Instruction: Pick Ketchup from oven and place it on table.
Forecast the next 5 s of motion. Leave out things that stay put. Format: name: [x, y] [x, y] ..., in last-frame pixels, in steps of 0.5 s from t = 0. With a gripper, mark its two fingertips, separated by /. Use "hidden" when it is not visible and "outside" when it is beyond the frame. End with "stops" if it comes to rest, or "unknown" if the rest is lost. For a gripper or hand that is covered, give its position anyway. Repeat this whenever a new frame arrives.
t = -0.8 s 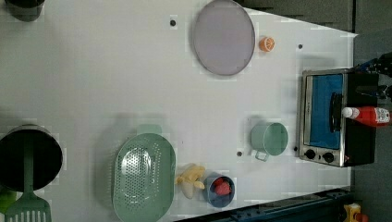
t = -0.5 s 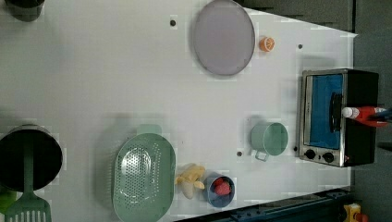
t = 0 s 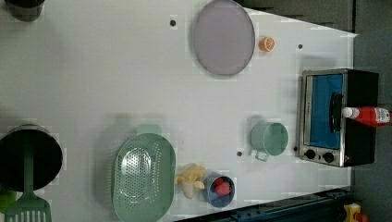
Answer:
red ketchup bottle: [368, 116] [368, 116] [368, 116] [368, 116] [369, 113] [371, 114] [378, 107] [355, 84] [267, 101] [244, 125] [247, 132]
robot gripper: outside outside outside [381, 110]/[378, 135] [378, 106]/[376, 130] [378, 106]/[379, 126] outside [347, 60]/[355, 81] [279, 92]/[291, 107] [258, 108]/[267, 121] [248, 95]/[261, 112]

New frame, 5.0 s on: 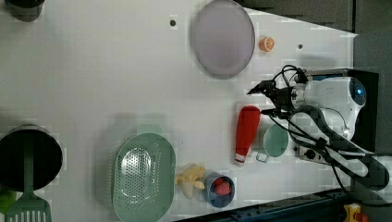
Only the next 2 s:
robot gripper: [247, 94]/[261, 112] outside outside [360, 87]/[377, 116] [357, 84]/[374, 114]

